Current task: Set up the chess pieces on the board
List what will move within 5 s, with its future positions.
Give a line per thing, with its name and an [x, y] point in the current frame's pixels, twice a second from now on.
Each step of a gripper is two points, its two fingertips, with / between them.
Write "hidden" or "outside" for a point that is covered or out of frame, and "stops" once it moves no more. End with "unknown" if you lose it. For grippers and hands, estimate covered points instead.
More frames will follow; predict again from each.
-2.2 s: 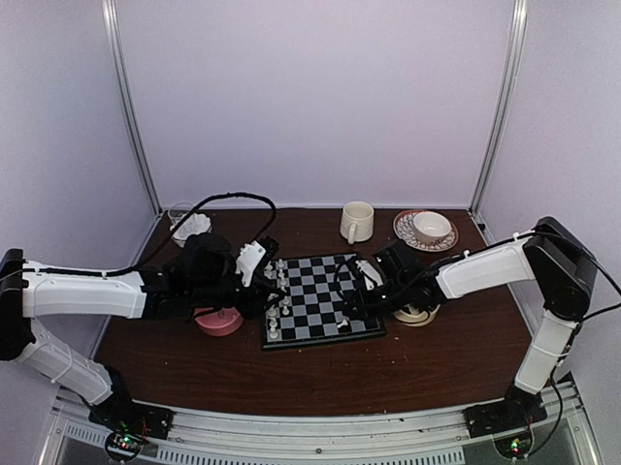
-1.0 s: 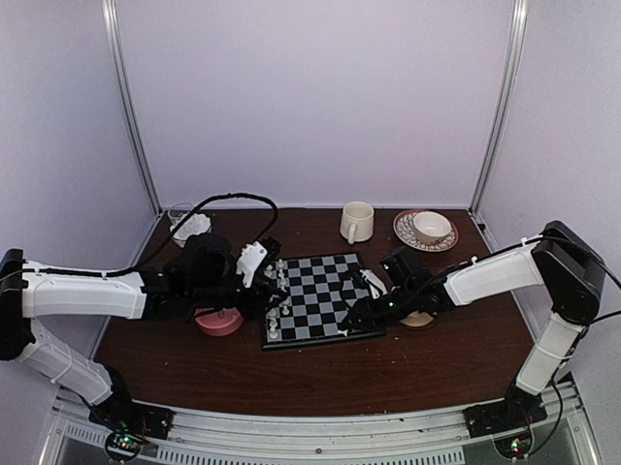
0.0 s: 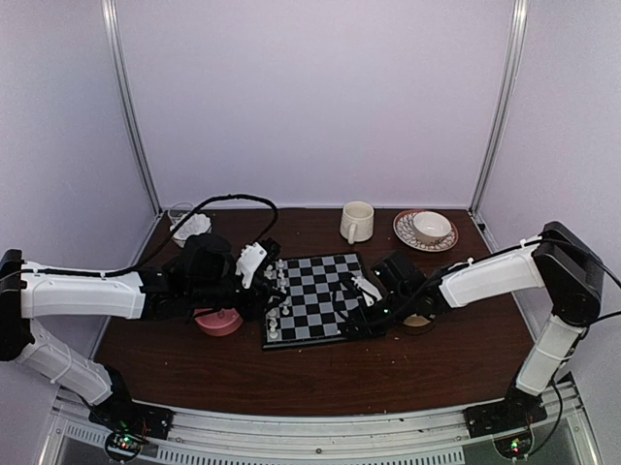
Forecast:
white pawn: [342, 331] [342, 332] [342, 332] [340, 331] [338, 330] [337, 329] [338, 330] hidden hidden hidden [338, 306]
left gripper: [284, 297]/[286, 293] [284, 297]/[286, 293] [283, 297]/[285, 293] [282, 296]/[284, 291] [281, 294]/[283, 288] [280, 294]/[282, 288] [280, 294]/[282, 288] [280, 294]/[282, 288] [296, 295]/[298, 288] [314, 296]/[316, 288] [330, 301]/[332, 291]
right gripper: [345, 335]/[339, 326] [346, 336]/[340, 327] [347, 336]/[342, 327] [345, 336]/[341, 327] [343, 336]/[340, 327] [342, 335]/[339, 327] [341, 334]/[339, 327] [341, 332]/[340, 327] [340, 325]/[340, 320] [339, 317]/[340, 311] [338, 311]/[340, 305]

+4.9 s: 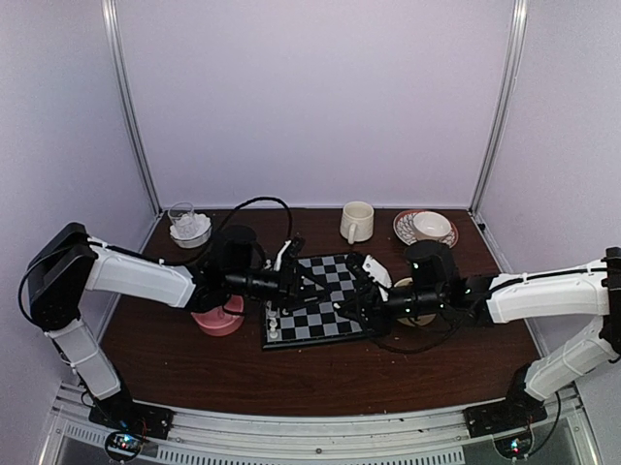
white pawn: [338, 306] [338, 306] [338, 307] [337, 308] [332, 309] [318, 309] [297, 312] [290, 315] hidden hidden hidden
left gripper: [327, 297]/[330, 288] [335, 307]/[338, 297] [339, 308]/[342, 300] [339, 309]/[341, 303] [334, 309]/[335, 305] [317, 309]/[318, 304] [295, 313]/[300, 308] [288, 316]/[293, 312] [284, 321]/[291, 316] [284, 322]/[290, 317] [270, 319]/[278, 313]
right gripper: [338, 311]/[340, 305] [338, 311]/[340, 306] [338, 312]/[340, 306] [337, 314]/[340, 306] [340, 317]/[341, 307] [349, 323]/[345, 315] [353, 321]/[350, 312] stops

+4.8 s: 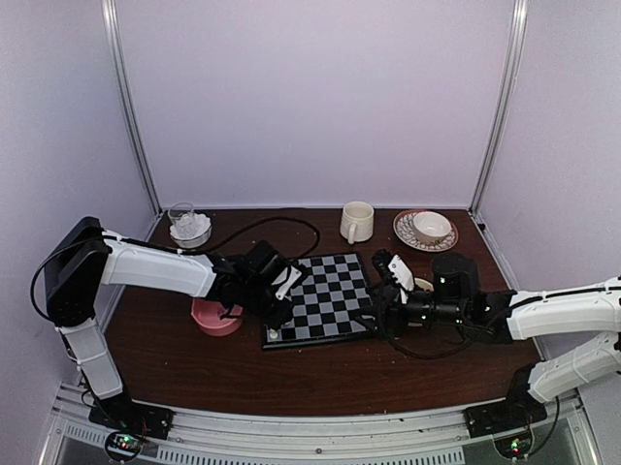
white pawn: hidden hidden hidden hidden [230, 309] [220, 310] [213, 310] [213, 309] [212, 310] [208, 309] [207, 309]
left gripper: [283, 323]/[291, 317] [242, 312]/[250, 306] [211, 306]/[218, 301] [199, 304]/[205, 301] [200, 307]/[205, 303] [202, 310]/[207, 306] [205, 305]/[211, 300] [209, 300]/[216, 295] [212, 309]/[219, 304] [213, 311]/[220, 309] [211, 310]/[221, 310]

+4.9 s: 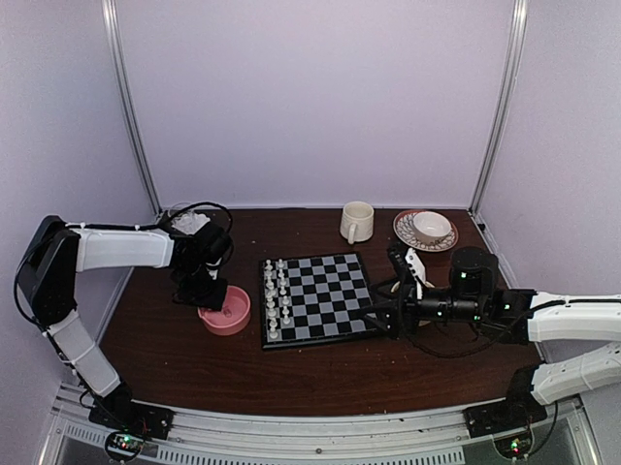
white pawn: [207, 309] hidden [218, 302] [218, 301] hidden hidden [306, 298] [322, 290] hidden hidden hidden
left gripper: [211, 310]/[220, 310] [215, 311]/[228, 311] [214, 305]/[225, 305] [214, 302]/[223, 302] [214, 297]/[221, 296] [255, 298]/[260, 295] [304, 300]/[308, 295] [321, 293]/[324, 288] [329, 291]/[332, 286] [330, 292]/[334, 285] [326, 285]/[330, 276]
right gripper: [359, 316]/[356, 309] [358, 315]/[355, 308] [359, 313]/[356, 307] [359, 313]/[356, 307] [357, 315]/[354, 309] [357, 314]/[354, 308] [357, 316]/[356, 307] [342, 318]/[347, 304] [331, 304]/[336, 295] [331, 298]/[335, 292] [338, 299]/[340, 293]

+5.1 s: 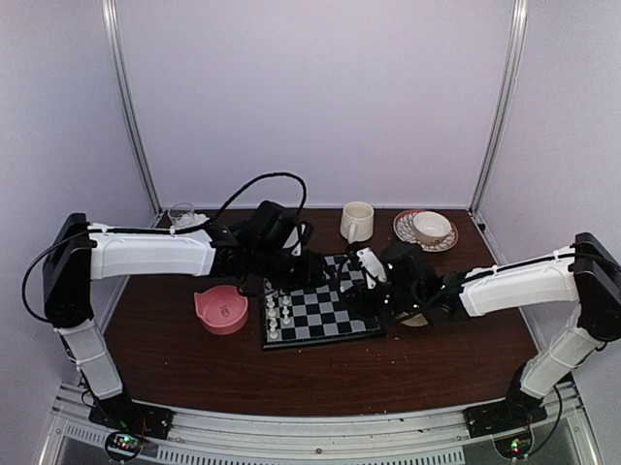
white pawn: hidden hidden hidden hidden [365, 320] [365, 320] [360, 314] [344, 312] hidden hidden [290, 332]
left gripper: [325, 282]/[329, 272] [288, 279]/[290, 268] [272, 281]/[275, 269] [271, 283]/[274, 271] [271, 283]/[274, 271] [271, 283]/[274, 271] [258, 280]/[262, 269] [228, 274]/[232, 262] [200, 272]/[205, 260] [194, 274]/[199, 263] [191, 276]/[195, 265]
right gripper: [341, 299]/[343, 294] [345, 301]/[344, 295] [367, 318]/[364, 316] [367, 319]/[362, 316] [368, 320]/[362, 318] [368, 321]/[362, 319] [362, 313]/[357, 312] [337, 313]/[331, 311] [309, 317]/[303, 314] [298, 325]/[292, 323] [293, 331]/[288, 329]

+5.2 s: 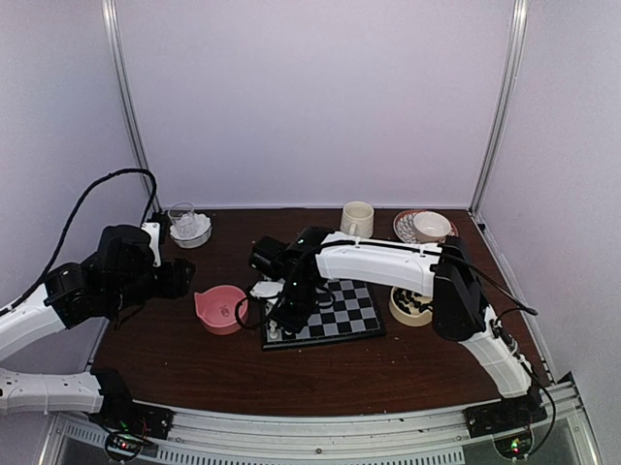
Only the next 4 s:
left gripper: [190, 276]/[194, 265] [191, 277]/[195, 266] [190, 278]/[194, 267] [186, 280]/[190, 267] [183, 284]/[186, 269] [175, 287]/[178, 272] [164, 286]/[166, 269] [172, 285]/[174, 269] [179, 285]/[182, 269]
right gripper: [293, 332]/[287, 330] [294, 333]/[286, 331] [303, 327]/[293, 323] [334, 300]/[324, 288] [390, 267]/[382, 248] [443, 258]/[439, 236] [451, 285]/[449, 265] [454, 280]/[453, 261] [456, 275]/[456, 256]

